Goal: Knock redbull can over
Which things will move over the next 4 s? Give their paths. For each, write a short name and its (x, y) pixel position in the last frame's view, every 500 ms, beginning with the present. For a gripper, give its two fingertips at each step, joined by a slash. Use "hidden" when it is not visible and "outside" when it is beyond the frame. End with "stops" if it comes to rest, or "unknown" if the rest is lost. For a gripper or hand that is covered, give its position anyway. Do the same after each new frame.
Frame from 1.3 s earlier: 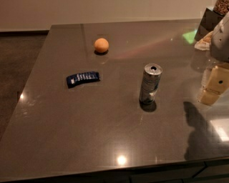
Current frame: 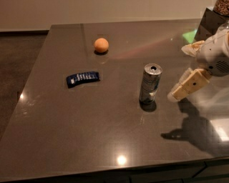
silver and blue Red Bull can: (150, 84) (150, 84) (150, 84) (150, 84) (150, 83) (152, 78) (154, 69) (152, 73) (150, 77)
robot gripper: (170, 98)/(183, 49) (156, 96)/(172, 51) (142, 94)/(160, 52) (139, 91)/(154, 57) (137, 83)/(145, 64) (139, 76)/(144, 61) (140, 68)/(145, 56) (138, 74)/(142, 61) (136, 79)/(140, 66)

